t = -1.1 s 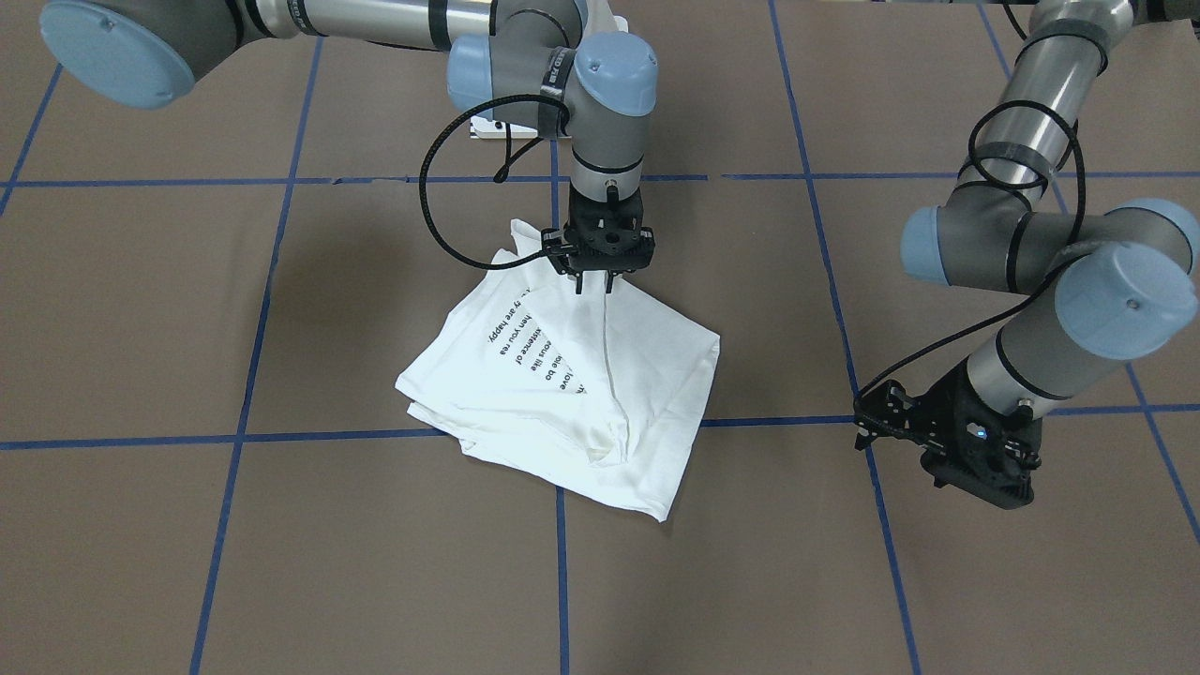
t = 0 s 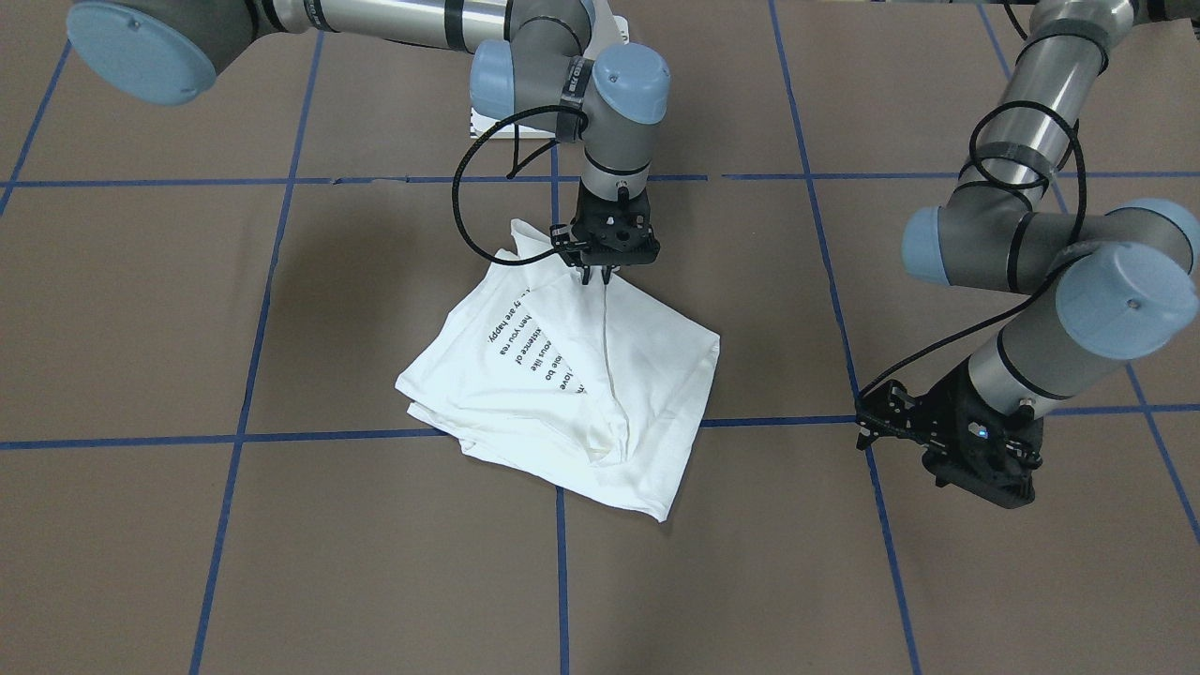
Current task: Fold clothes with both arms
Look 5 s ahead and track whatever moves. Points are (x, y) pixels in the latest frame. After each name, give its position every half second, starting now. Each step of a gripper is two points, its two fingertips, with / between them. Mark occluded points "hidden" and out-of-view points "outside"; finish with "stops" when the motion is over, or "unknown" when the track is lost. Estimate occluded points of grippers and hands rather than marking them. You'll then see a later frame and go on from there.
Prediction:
white t-shirt: (566, 379) (566, 380) (556, 386) (529, 400) (501, 415) (490, 419) stops
robot's left gripper: (934, 479)/(862, 444) (936, 478)/(864, 444) (935, 477)/(864, 443) (935, 477)/(863, 443) (934, 477)/(862, 442) (933, 476)/(861, 441) (957, 473)/(883, 438) (1145, 478)/(1055, 437) outside outside outside
robot's right gripper: (606, 281)/(583, 281) (587, 290)/(586, 290) (514, 361)/(514, 361) (420, 401)/(420, 401) (383, 439)/(382, 439) (401, 473)/(364, 478) (359, 482)/(273, 500) (146, 470)/(47, 501) outside outside outside

